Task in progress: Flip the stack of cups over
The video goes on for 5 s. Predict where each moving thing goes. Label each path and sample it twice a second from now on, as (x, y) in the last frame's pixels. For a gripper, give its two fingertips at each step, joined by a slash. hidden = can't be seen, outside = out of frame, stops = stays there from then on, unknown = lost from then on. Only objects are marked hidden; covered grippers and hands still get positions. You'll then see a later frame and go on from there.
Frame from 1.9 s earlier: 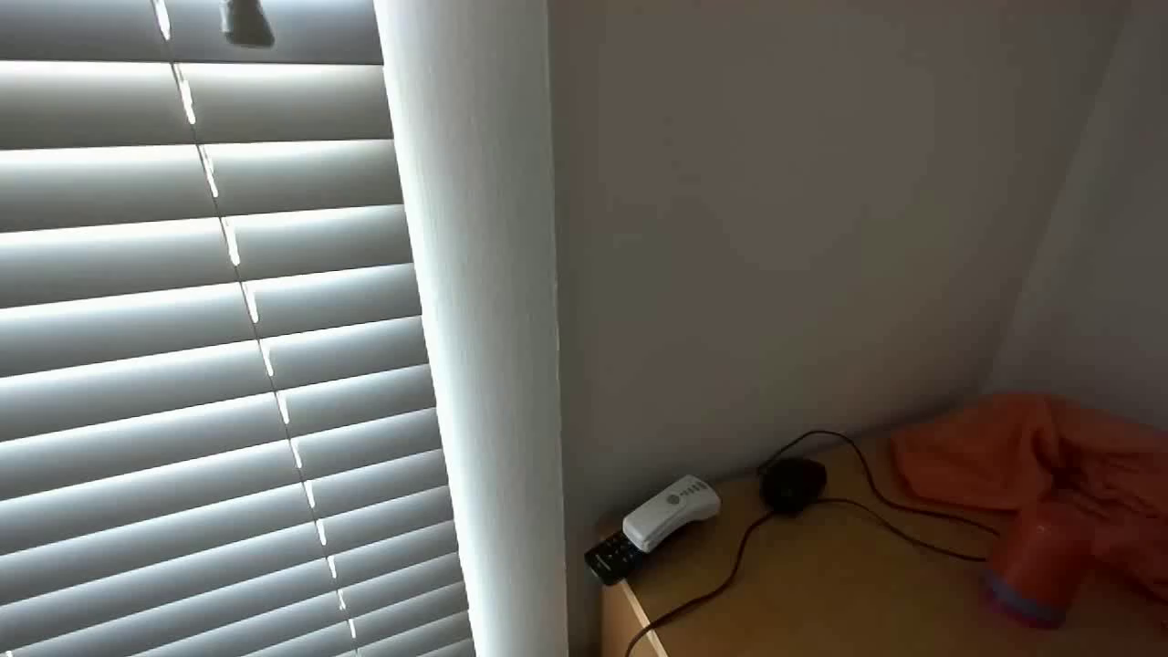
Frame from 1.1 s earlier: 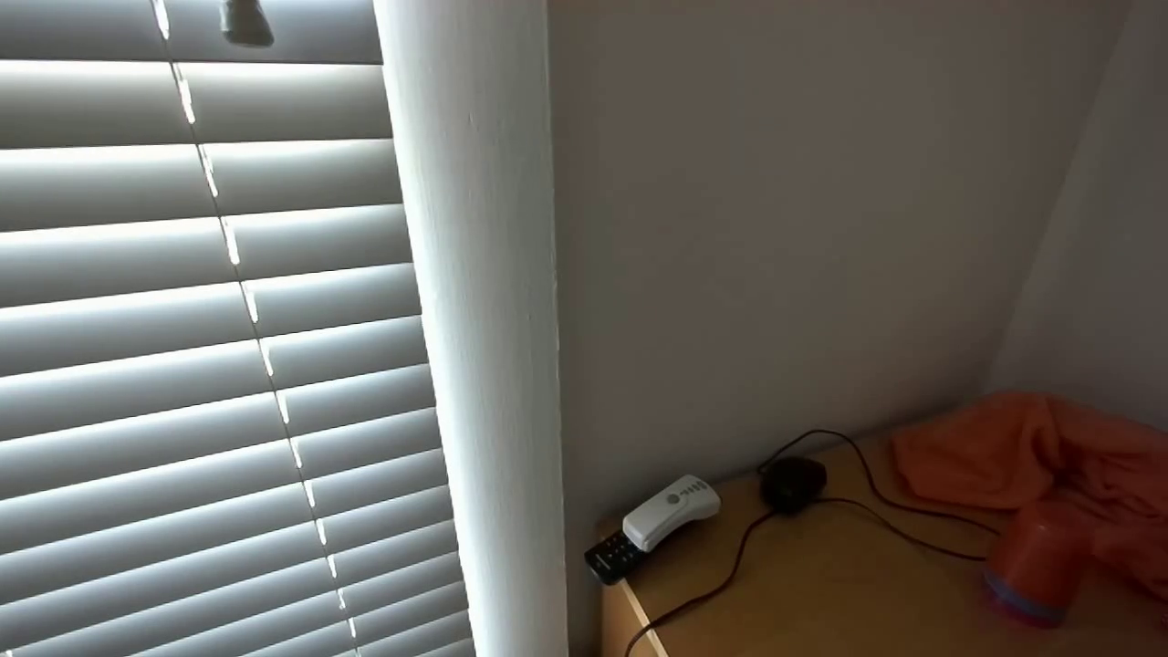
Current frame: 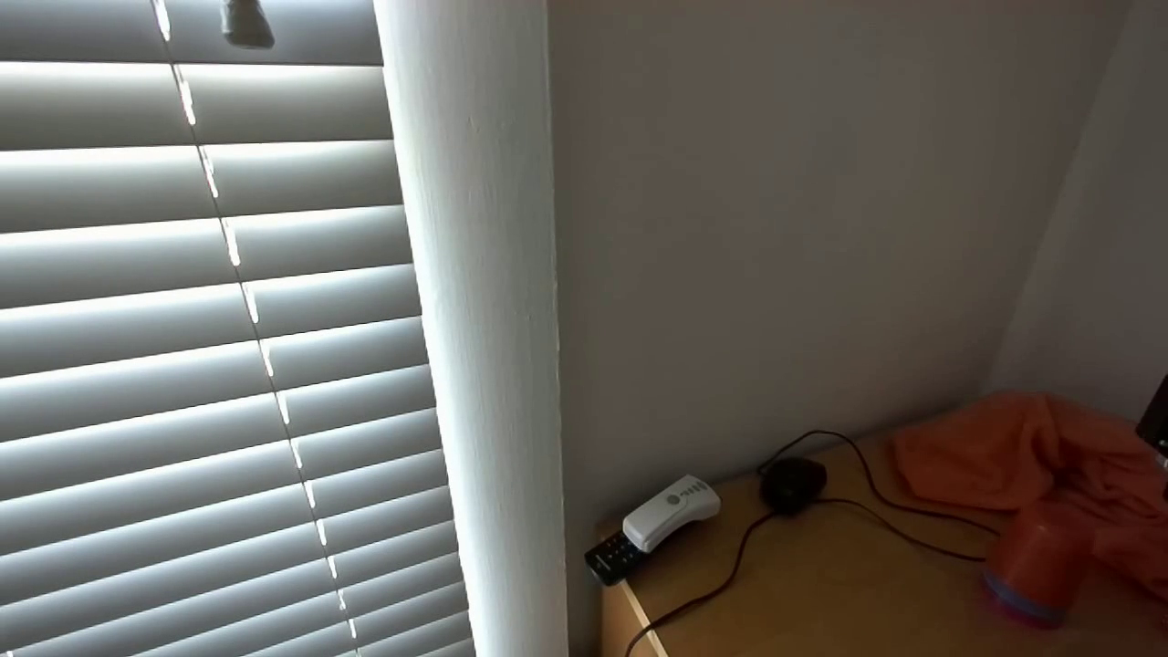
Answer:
stack of plastic cups: (1037, 564) (1037, 564) (1037, 564) (1037, 564) (1037, 564) (1037, 564) (1043, 568) (1032, 562) (1019, 546) (1039, 553) (1046, 572)
black robot gripper: (1164, 496)/(1166, 555) (1084, 491)/(1166, 548) (1041, 477)/(1154, 534) (1029, 482)/(1141, 541) (1017, 494)/(1129, 553) (1009, 513)/(1122, 569) (1010, 524)/(1109, 573) (997, 517)/(1086, 562) (980, 506)/(1068, 546) (998, 513)/(1083, 561) (1011, 537)/(1090, 587)

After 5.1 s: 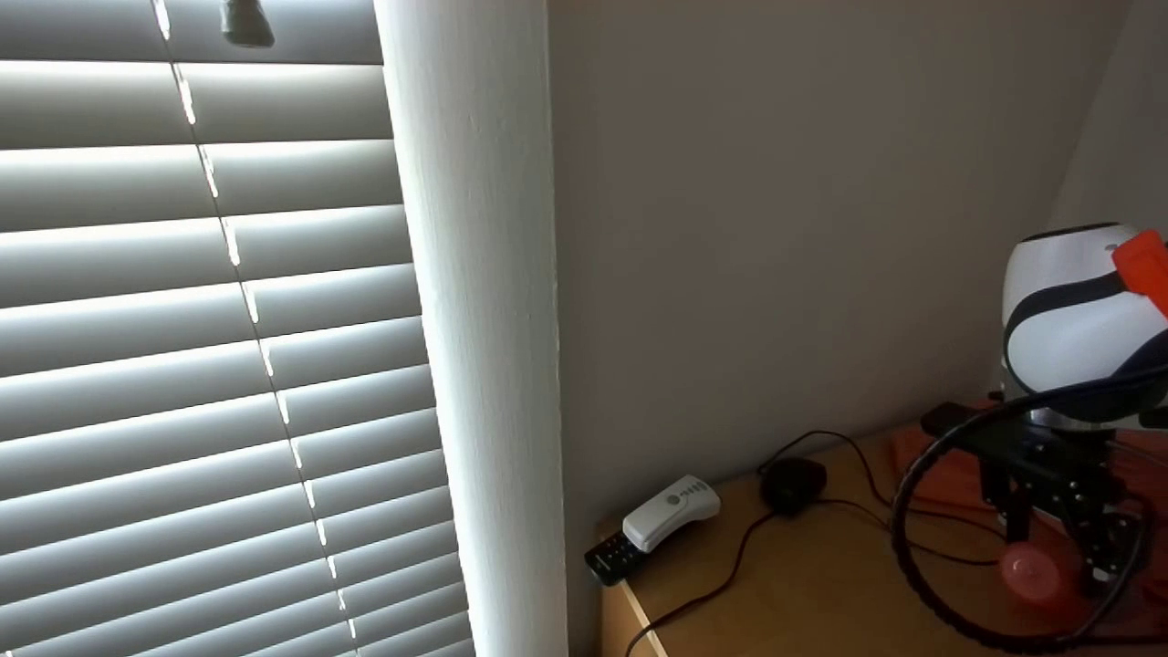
stack of plastic cups: (1046, 579) (1042, 591) (1035, 586) (1027, 580) (1027, 580) (1027, 580) (1027, 580) (1027, 580) (1027, 580) (1027, 580) (1017, 568)
black robot gripper: (1013, 546)/(1090, 595) (1003, 565)/(1078, 616) (1004, 542)/(1078, 599) (1011, 516)/(1083, 577) (1083, 491)/(1139, 540) (1115, 518)/(1155, 551) (1111, 523)/(1145, 554) (1104, 532)/(1121, 559) (1086, 539)/(1095, 560) (1060, 543)/(1059, 563) (1039, 529)/(1037, 551)

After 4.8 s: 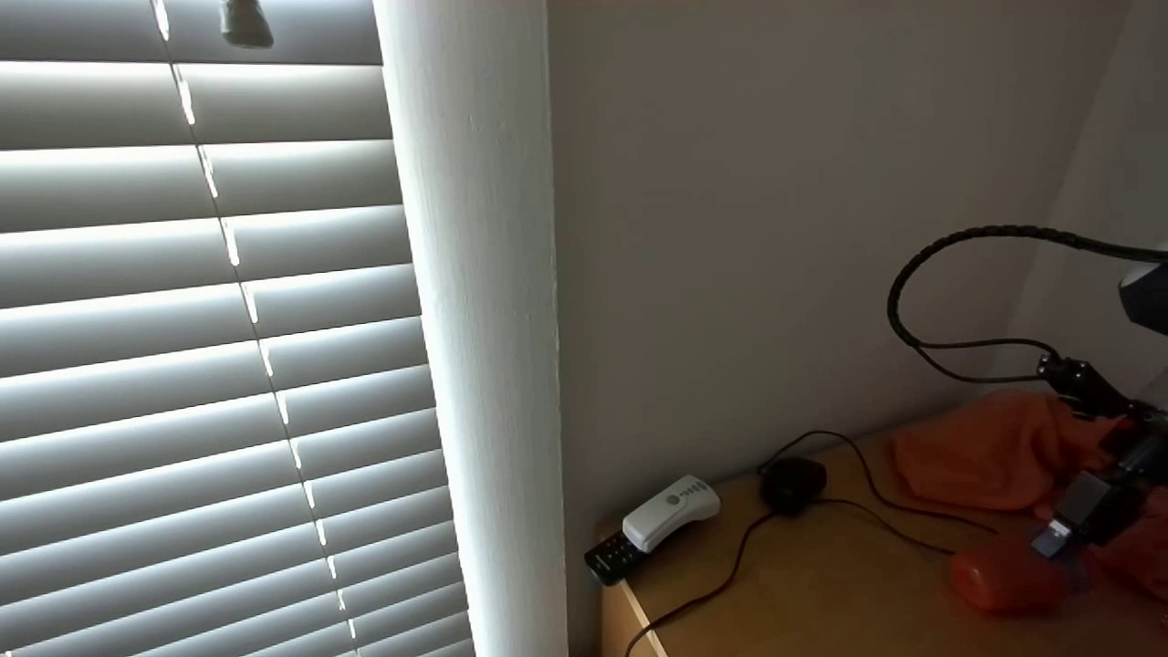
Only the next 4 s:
stack of plastic cups: (1020, 573) (1013, 562) (1016, 559) (1012, 558) (997, 553) stops
black robot gripper: (1046, 533)/(1042, 553) (1030, 523)/(1030, 548) (1024, 520)/(1030, 555) (1016, 520)/(1029, 564) (999, 516)/(1026, 560) (1015, 499)/(1079, 552) (1041, 484)/(1127, 544) (1064, 481)/(1145, 540) (1087, 479)/(1163, 536)

